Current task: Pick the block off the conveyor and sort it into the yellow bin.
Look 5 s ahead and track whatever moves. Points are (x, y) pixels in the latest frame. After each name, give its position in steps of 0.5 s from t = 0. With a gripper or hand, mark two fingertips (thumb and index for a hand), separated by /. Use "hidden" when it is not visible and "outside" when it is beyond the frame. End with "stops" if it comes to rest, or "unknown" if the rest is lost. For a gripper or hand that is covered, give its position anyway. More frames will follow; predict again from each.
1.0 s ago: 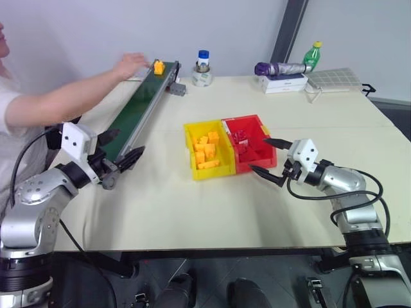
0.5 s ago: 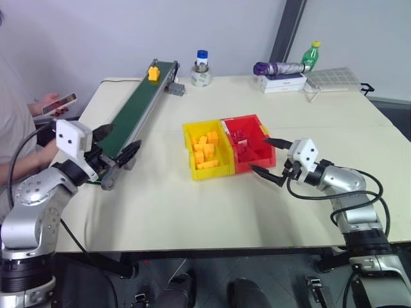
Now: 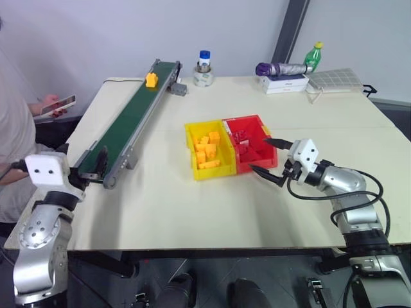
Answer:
yellow toy block: (152, 80) (146, 87) (140, 96) (134, 104) (127, 114) (119, 125) (111, 136) (109, 142) (179, 132) (199, 133) (195, 137)
left gripper: (68, 144)/(105, 146) (67, 145)/(103, 146) (67, 145)/(103, 146) (69, 147)/(105, 148) (71, 135)/(105, 138) (81, 135)/(111, 138) (92, 135)/(118, 139) (99, 137)/(116, 137) (172, 125)/(186, 128) (186, 123)/(203, 131) (171, 123)/(191, 139)
human hand on the left: (57, 96)/(66, 111) (55, 101)/(64, 112) (58, 98)/(64, 112) (60, 96)/(64, 112) (59, 96)/(64, 112) (58, 97)/(63, 113) (57, 97)/(62, 113) (58, 96)/(64, 112) (57, 97)/(63, 113) (56, 98)/(61, 114) (53, 99)/(58, 116)

